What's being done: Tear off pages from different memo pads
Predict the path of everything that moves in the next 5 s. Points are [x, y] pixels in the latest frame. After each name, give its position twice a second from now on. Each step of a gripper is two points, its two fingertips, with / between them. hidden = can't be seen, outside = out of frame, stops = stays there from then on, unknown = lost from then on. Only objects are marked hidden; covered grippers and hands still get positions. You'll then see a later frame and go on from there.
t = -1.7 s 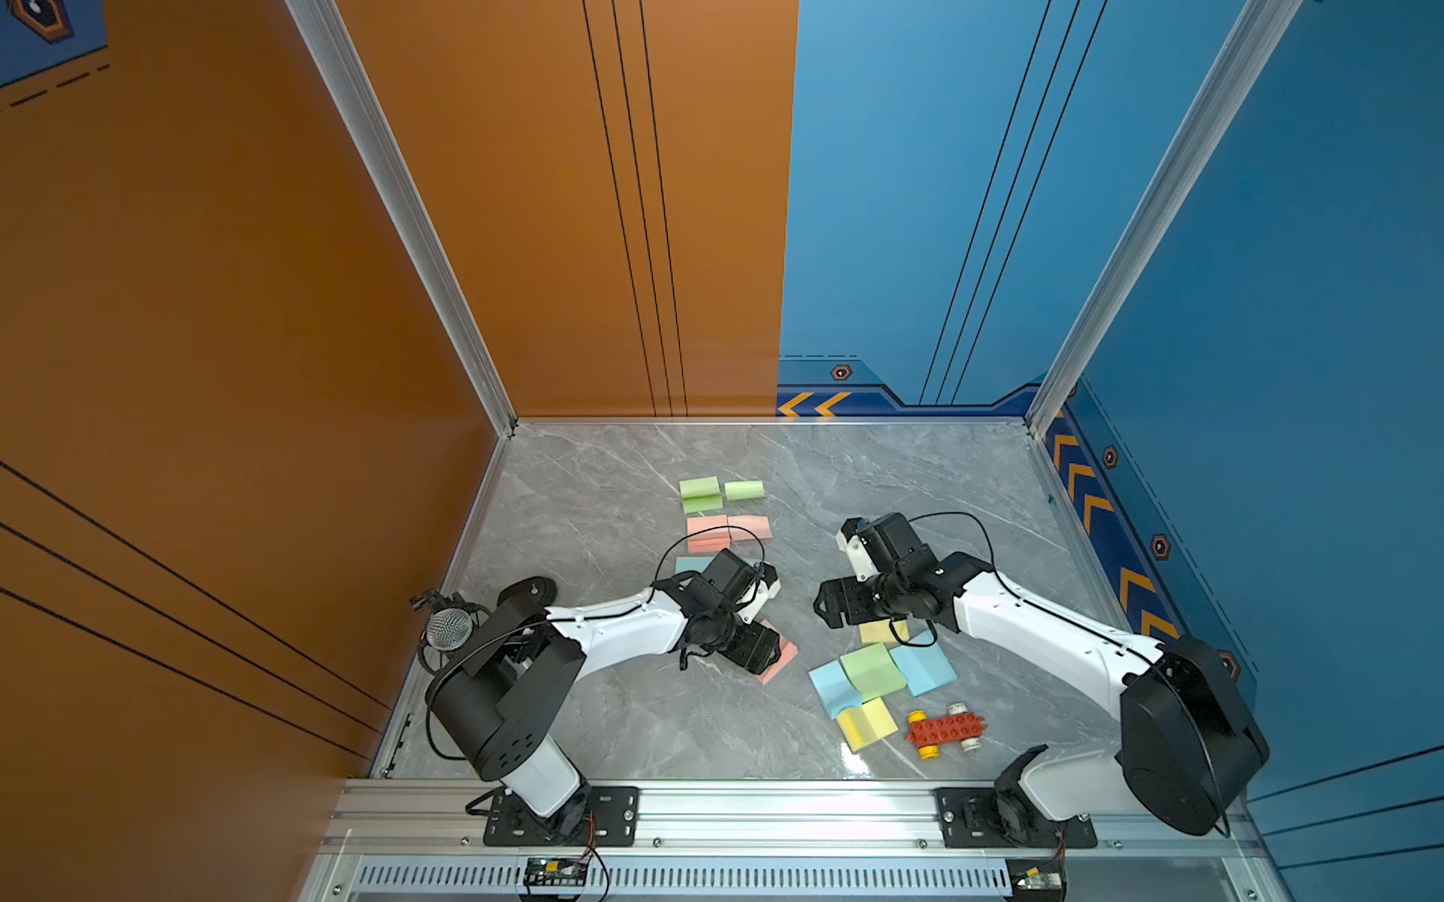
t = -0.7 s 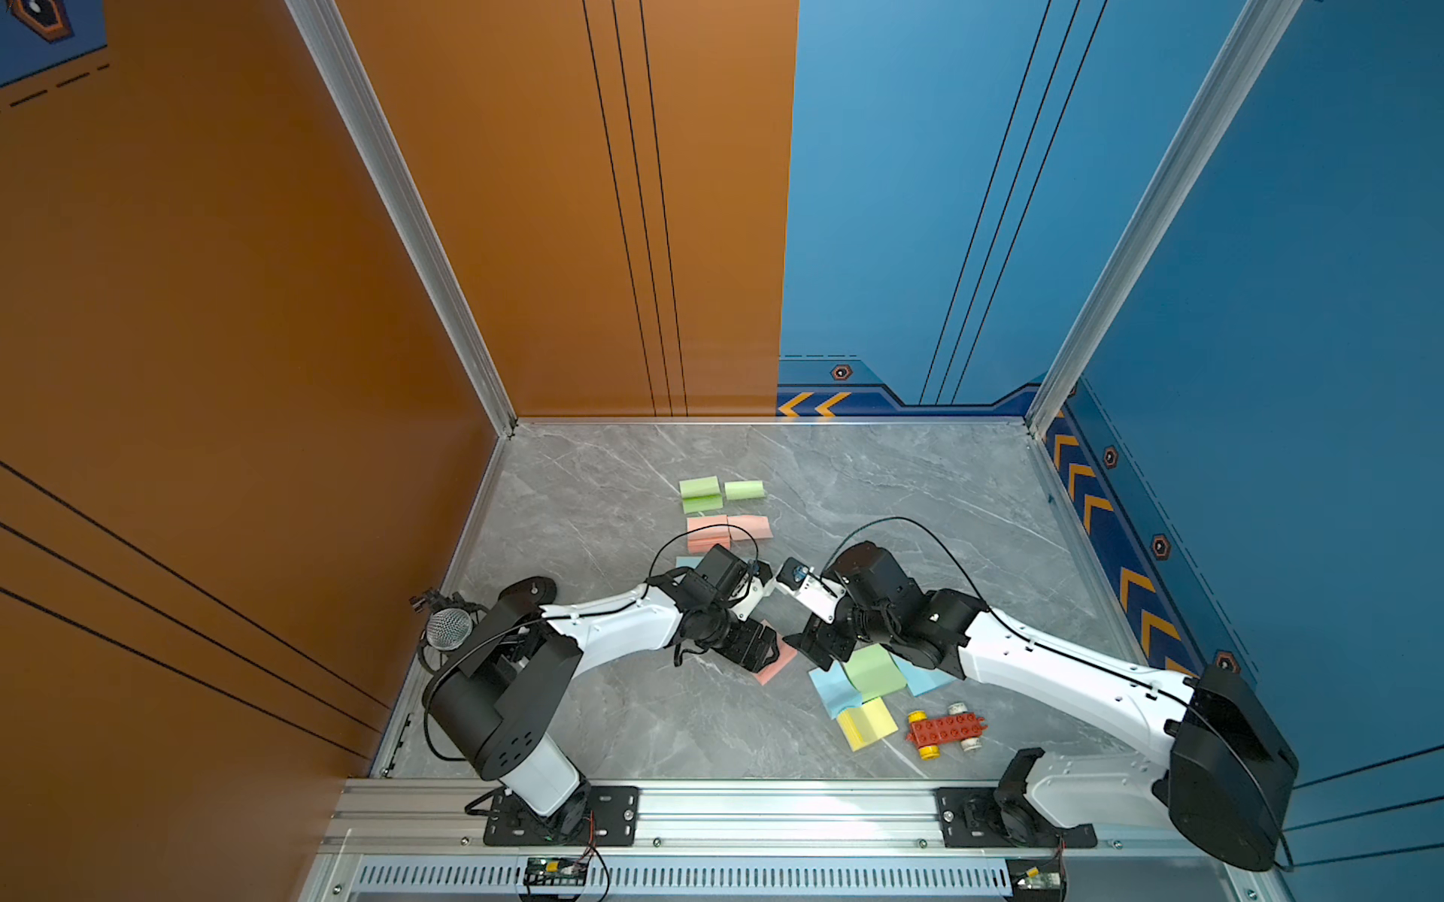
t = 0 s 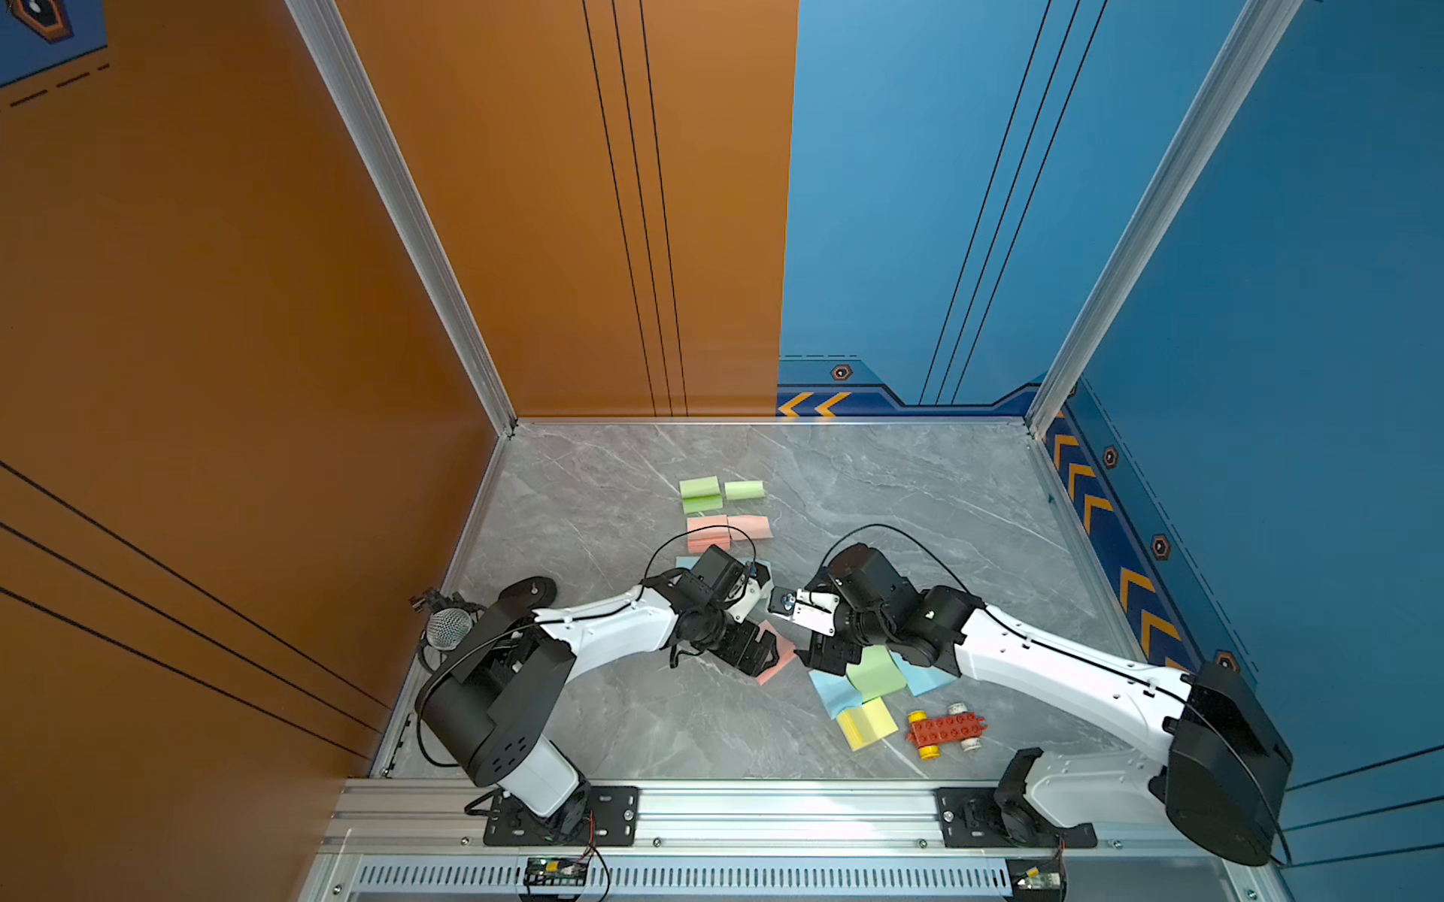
robot's left gripper: [735, 639]/[775, 662] [734, 639]/[775, 662] [735, 639]/[775, 664] [733, 638]/[773, 663] [730, 641]/[771, 666] [732, 643]/[763, 662] [731, 644]/[761, 661] [729, 642]/[760, 660] [730, 643]/[760, 660] [731, 642]/[762, 659] [705, 627]/[748, 641]
robot's right gripper: [797, 650]/[808, 590] [802, 656]/[809, 596] [805, 657]/[812, 596] [804, 660]/[809, 599] [805, 659]/[810, 598] [798, 661]/[798, 603] [776, 633]/[772, 608] [776, 639]/[772, 611] [788, 647]/[781, 620] [783, 653]/[773, 629] [781, 651]/[771, 628]

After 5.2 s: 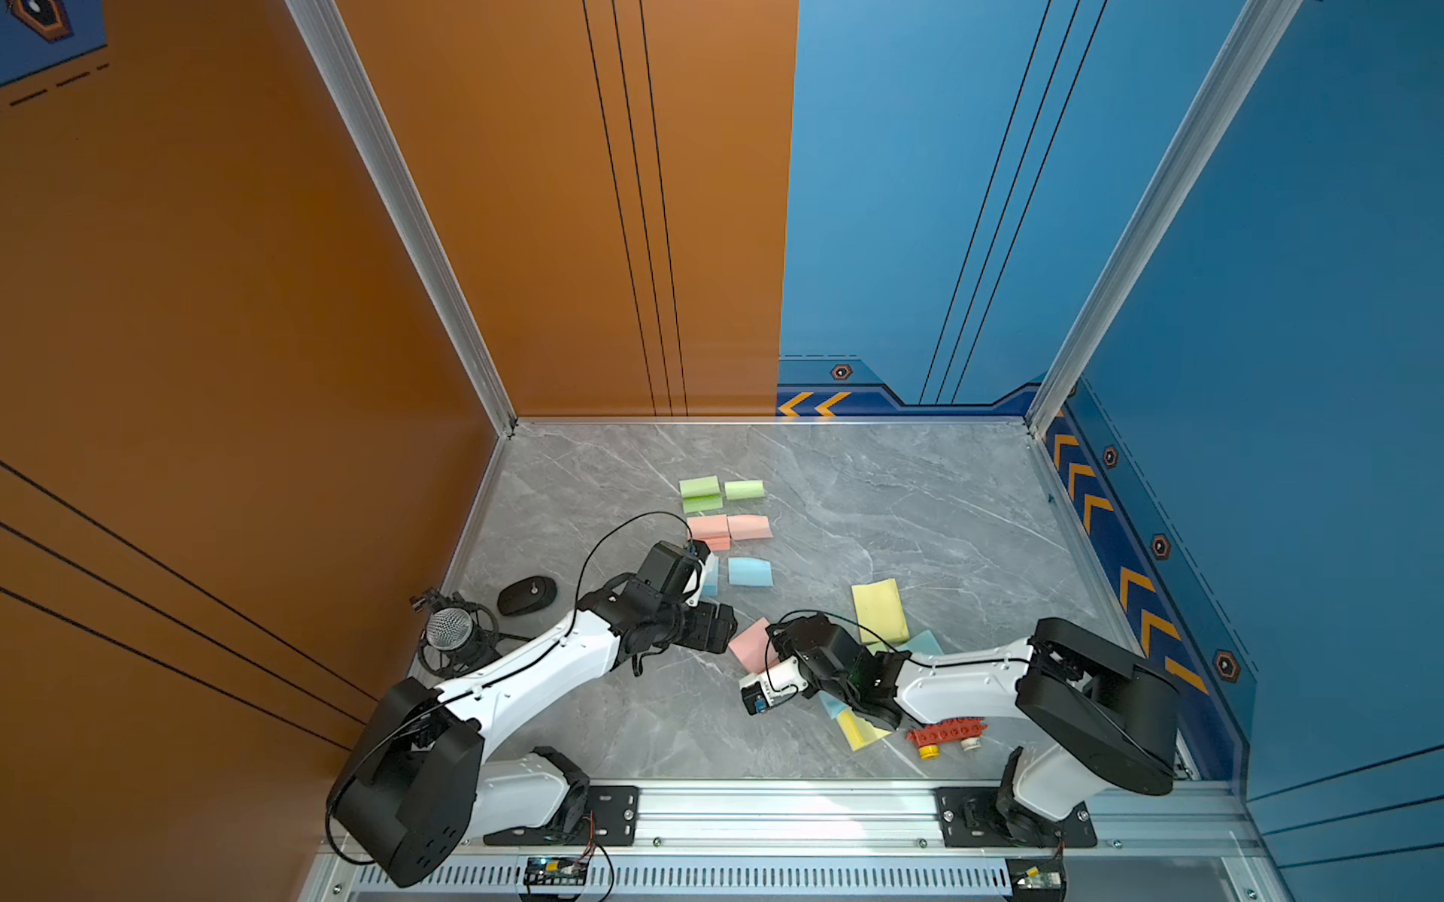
pink memo pad: [754, 647] [751, 645] [759, 633] [766, 621] [776, 611] [767, 609] [699, 609] [650, 595] [654, 600] [662, 608] [689, 626]
pink memo page: [754, 647] [751, 645] [759, 632] [766, 619] [778, 602] [778, 595] [783, 525] hidden hidden hidden [758, 611]
robot's left gripper: [690, 618]/[736, 629] [678, 625]/[726, 634] [688, 624]/[739, 644] [723, 615]/[772, 643] [737, 605]/[778, 628] [757, 611]/[760, 613] [689, 613]/[693, 614] [641, 603]/[645, 603] [642, 606]/[646, 606] [651, 614]/[654, 613] [681, 634]/[684, 633]
robot's right gripper: [779, 650]/[769, 628] [772, 640]/[771, 639] [785, 586]/[785, 585] [786, 592]/[787, 591] [792, 584]/[793, 582] [801, 580]/[802, 579] [801, 545]/[802, 544] [775, 603]/[775, 601] [767, 604]/[767, 602] [773, 632]/[773, 610] [796, 583]/[829, 529]

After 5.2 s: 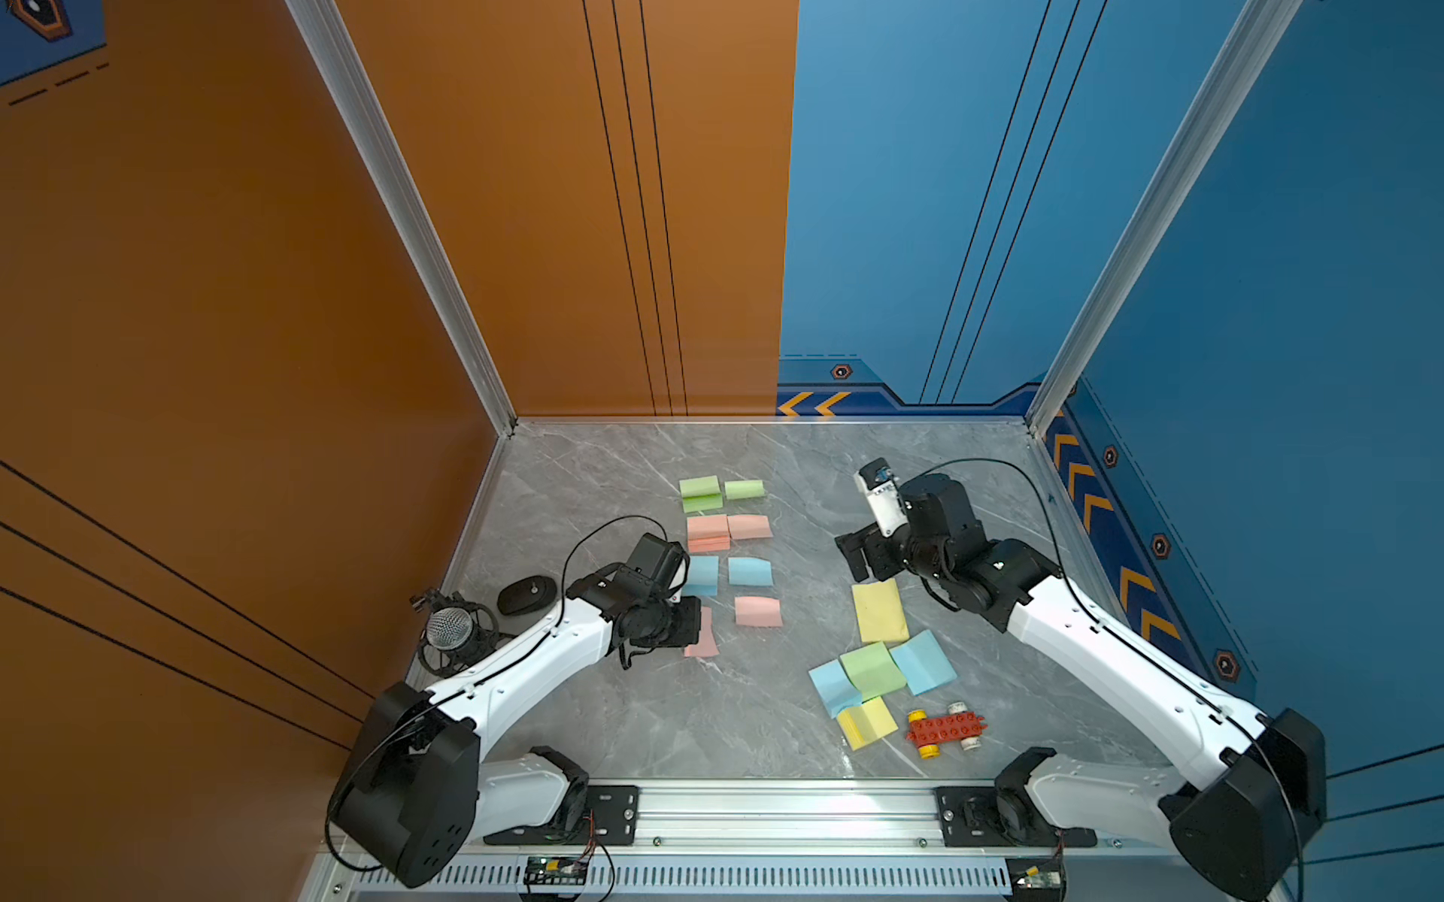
pink memo pad: [699, 634] [708, 631] [733, 620] [748, 635] [733, 632] [727, 608] [717, 596] [712, 601] [707, 616] [702, 631] [699, 631]
robot's left gripper: [692, 630]/[695, 630] [694, 628]/[698, 628] [721, 597]/[725, 597] [749, 635]/[751, 634] [718, 638]/[720, 636] [714, 603]/[716, 602] [708, 598]/[710, 596] [706, 602]/[708, 600] [707, 619]/[709, 617] [684, 636]/[687, 634] [684, 636]/[688, 636]
robot's right gripper: [838, 542]/[891, 513] [877, 559]/[932, 566] [872, 578]/[927, 582] [867, 581]/[923, 584] [856, 593]/[911, 591] [768, 637]/[814, 606] [726, 650]/[772, 609] [719, 617]/[772, 587] [748, 607]/[801, 579] [743, 624]/[791, 589] [751, 607]/[804, 572]

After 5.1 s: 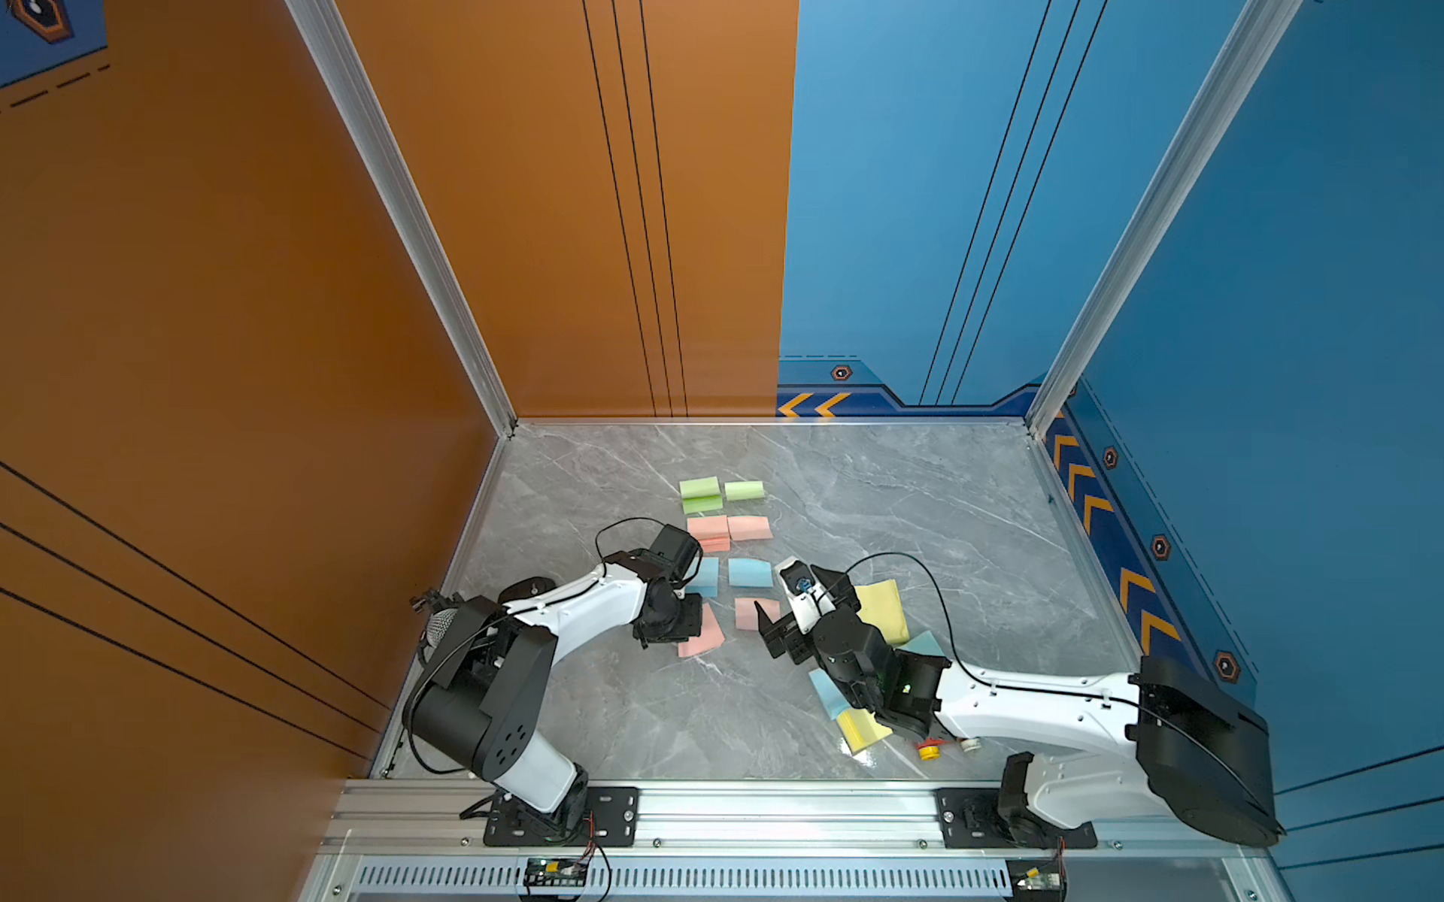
light blue memo pad: [837, 688] [837, 688] hidden hidden hidden [817, 713] stops
robot's left gripper: [682, 635]/[688, 634] [651, 611]/[687, 611] [672, 623]/[710, 625] [693, 639]/[730, 647] [684, 648]/[720, 656] [716, 680]/[770, 700] [780, 694]/[827, 725] [792, 704]/[834, 737] stops
robot's right gripper: [759, 602]/[812, 568] [807, 602]/[863, 582] [807, 651]/[853, 638] [802, 693]/[846, 675] [782, 712]/[824, 694] [841, 632]/[889, 630] [871, 638]/[921, 639] [873, 641]/[923, 641] [875, 647]/[925, 647] stops

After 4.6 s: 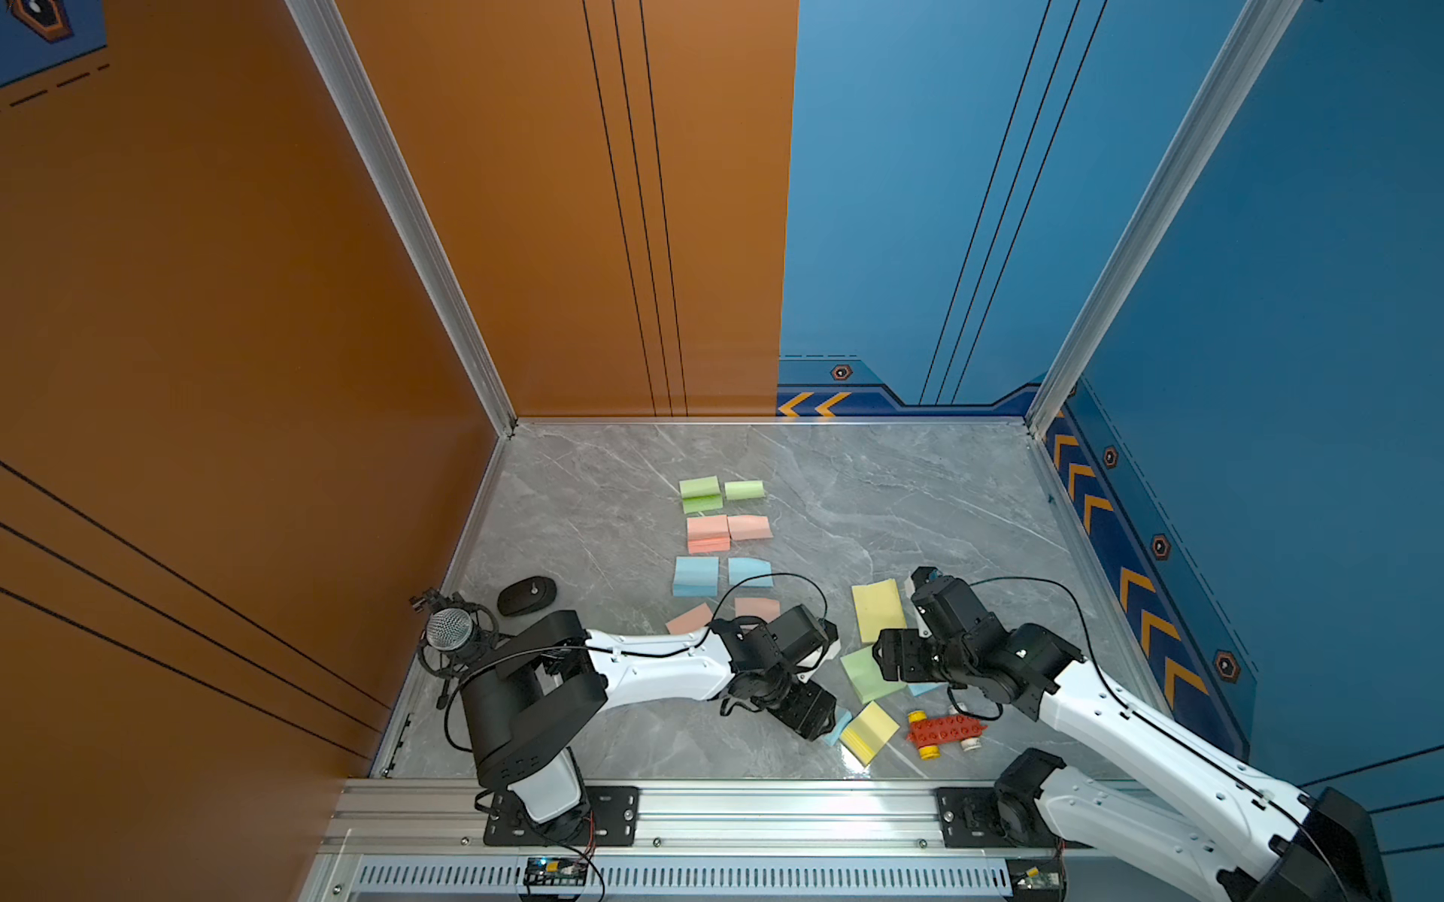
robot's right gripper: [875, 652]/[925, 651] [875, 654]/[925, 653] [875, 654]/[925, 653] [875, 655]/[925, 653] [875, 655]/[925, 653] [875, 655]/[925, 653] [874, 656]/[924, 653] [874, 656]/[924, 654] [874, 657]/[923, 654] [874, 658]/[923, 655] [835, 682]/[866, 646]

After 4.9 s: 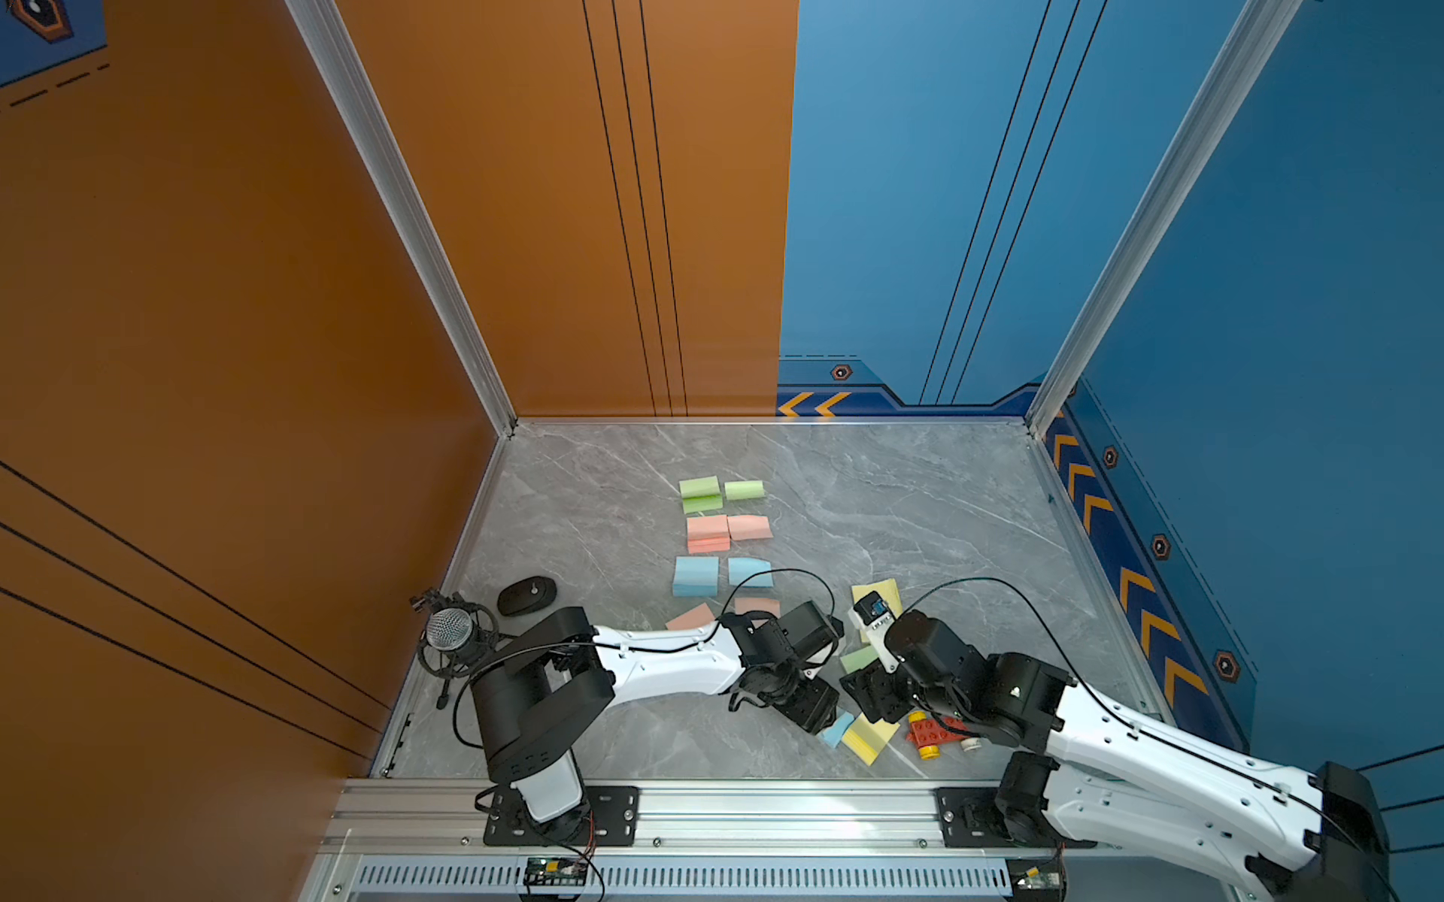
light blue memo pad: [826, 722] [826, 722] [826, 722] [826, 722] [826, 722] [826, 722] [822, 720] [813, 714] [810, 713] [808, 708] [791, 677]
robot's left gripper: [802, 700]/[832, 722] [797, 697]/[828, 718] [799, 695]/[829, 717] [801, 695]/[830, 717] [801, 694]/[830, 717] [801, 694]/[830, 716] [800, 693]/[831, 717] [783, 672]/[817, 696] [747, 664]/[784, 683] [735, 662]/[772, 682] [703, 630]/[753, 655]
robot's right gripper: [843, 681]/[881, 655] [869, 600]/[904, 561] [893, 678]/[889, 649] [873, 722]/[864, 706] [850, 712]/[843, 699] [852, 717]/[844, 703] [847, 716]/[840, 702] [840, 722]/[831, 705] [829, 722]/[819, 707] [816, 714]/[816, 712] [796, 622]/[796, 621]

